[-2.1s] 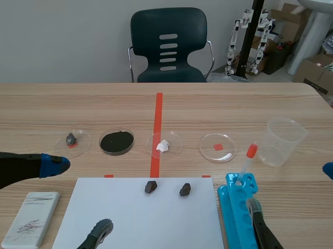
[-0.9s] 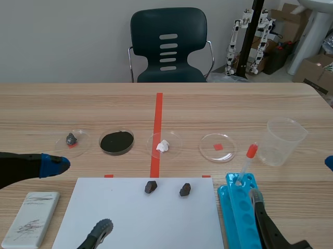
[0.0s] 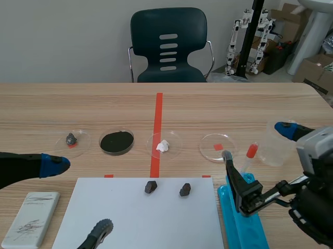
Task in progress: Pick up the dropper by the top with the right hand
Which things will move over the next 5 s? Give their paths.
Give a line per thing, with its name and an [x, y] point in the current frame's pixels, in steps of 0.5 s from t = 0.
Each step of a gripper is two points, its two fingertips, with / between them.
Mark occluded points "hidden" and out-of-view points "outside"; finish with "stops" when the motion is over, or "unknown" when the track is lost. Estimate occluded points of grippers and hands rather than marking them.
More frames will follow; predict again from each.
robot's right gripper: [228, 157]/[277, 132] [220, 164]/[266, 142] [229, 161]/[265, 147] [235, 163]/[264, 153] [238, 162]/[263, 152] [240, 163]/[263, 154] [241, 161]/[262, 153] [245, 160]/[257, 155] [242, 161]/[258, 154] [242, 153]/[258, 147] [243, 153]/[259, 146]

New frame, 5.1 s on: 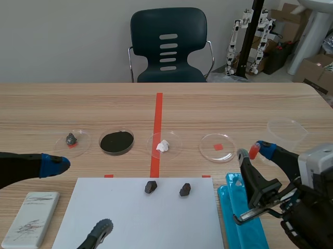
clear dropper with red bulb: [247, 166] [246, 167] [246, 167] [245, 167] [245, 165] [246, 162] [246, 158] [254, 150] [273, 161] [276, 179] [276, 182]
robot's right gripper: [243, 155]/[259, 149] [242, 159]/[258, 153] [243, 159]/[256, 154] [246, 157]/[255, 153] [247, 157]/[253, 154] [247, 156]/[253, 154] [251, 155]/[257, 152] [253, 136]/[260, 133] [282, 140]/[291, 136] [283, 161]/[292, 157] [282, 161]/[292, 157]

